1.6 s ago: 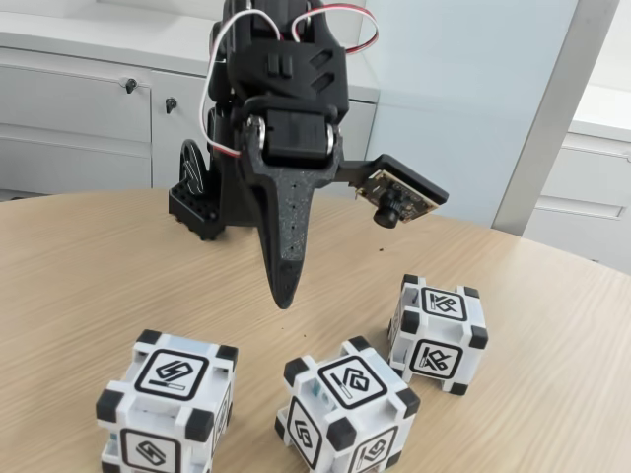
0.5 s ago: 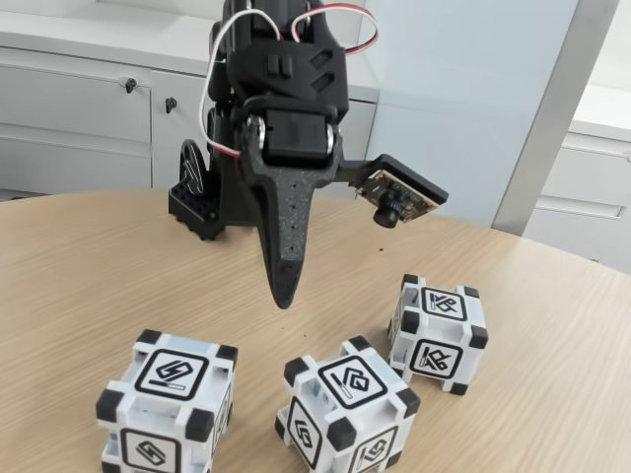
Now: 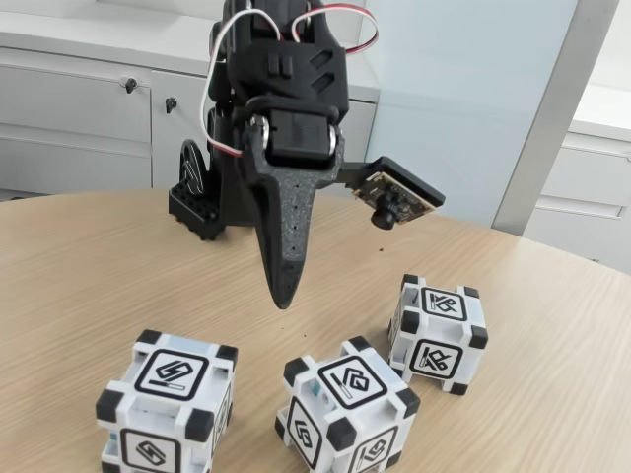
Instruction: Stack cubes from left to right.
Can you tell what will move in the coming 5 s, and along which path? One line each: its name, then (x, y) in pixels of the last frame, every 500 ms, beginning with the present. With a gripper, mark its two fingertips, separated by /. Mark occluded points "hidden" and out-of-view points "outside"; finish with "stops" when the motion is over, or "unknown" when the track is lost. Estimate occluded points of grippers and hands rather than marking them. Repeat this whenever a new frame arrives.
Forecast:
white cube with crossed-loop symbol: (438, 333) (438, 333) (438, 333) (438, 333) (438, 333) (438, 333) (438, 333) (431, 334) (426, 331) (433, 312) (343, 263)
black robot gripper: (280, 303)/(283, 308) (340, 205)/(391, 158) (388, 161)/(489, 100) (395, 204)/(524, 183) (380, 247)/(505, 254) (385, 277)/(508, 297) (384, 281)/(506, 299) (384, 300)/(491, 324) (386, 313)/(480, 343) (387, 285)/(492, 319) (310, 237)/(395, 266)

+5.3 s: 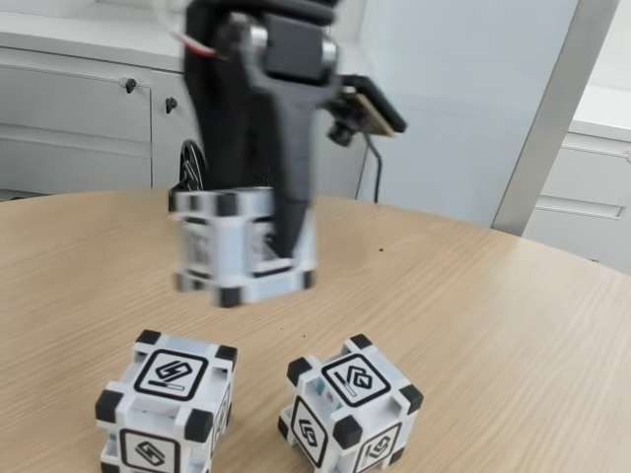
white cube with crossed-loop symbol: (245, 244) (175, 241) (177, 270) (178, 298) (167, 302) (169, 320) (174, 332) stops
black robot gripper: (235, 227)/(284, 255) (181, 226)/(210, 257) (181, 250)/(211, 289) (181, 274)/(212, 322) (172, 276)/(200, 329) (166, 275)/(206, 330) (172, 216)/(225, 217) (288, 193)/(399, 152) (335, 302)/(462, 328) (299, 340)/(412, 395) (277, 368)/(382, 442)

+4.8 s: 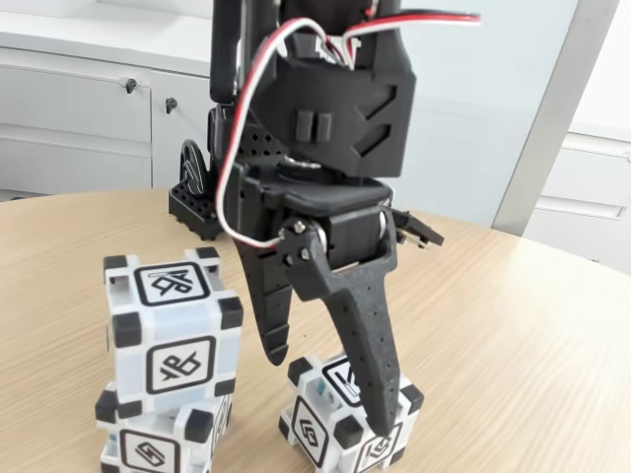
white cube with diamond symbol: (351, 406) (347, 406) (343, 406) (342, 406) (343, 406) (342, 402) (356, 363) (384, 292) (411, 222) (315, 191) (184, 177)
black robot gripper: (277, 364)/(383, 436) (277, 375)/(382, 453) (280, 384)/(386, 468) (319, 372)/(420, 458) (322, 370)/(394, 459) (323, 365)/(379, 448) (335, 326)/(394, 399) (356, 261)/(429, 318) (378, 196)/(464, 237) (299, 169)/(341, 205) (190, 159)/(194, 194)

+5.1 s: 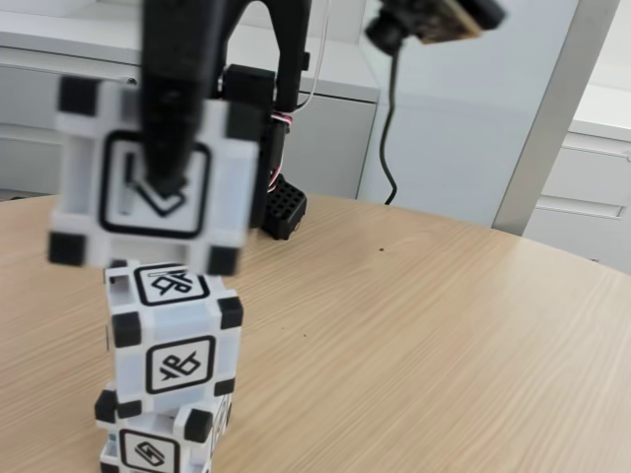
white cube with diamond symbol: (158, 174) (188, 170) (197, 205) (194, 234) stops
black robot gripper: (168, 157)/(166, 192) (194, 156)/(197, 187) (202, 191)/(206, 230) (199, 215)/(206, 271) (208, 112)/(221, 67) (331, 46)/(353, 3) outside outside outside (399, 251)/(413, 242) (362, 280)/(371, 278)

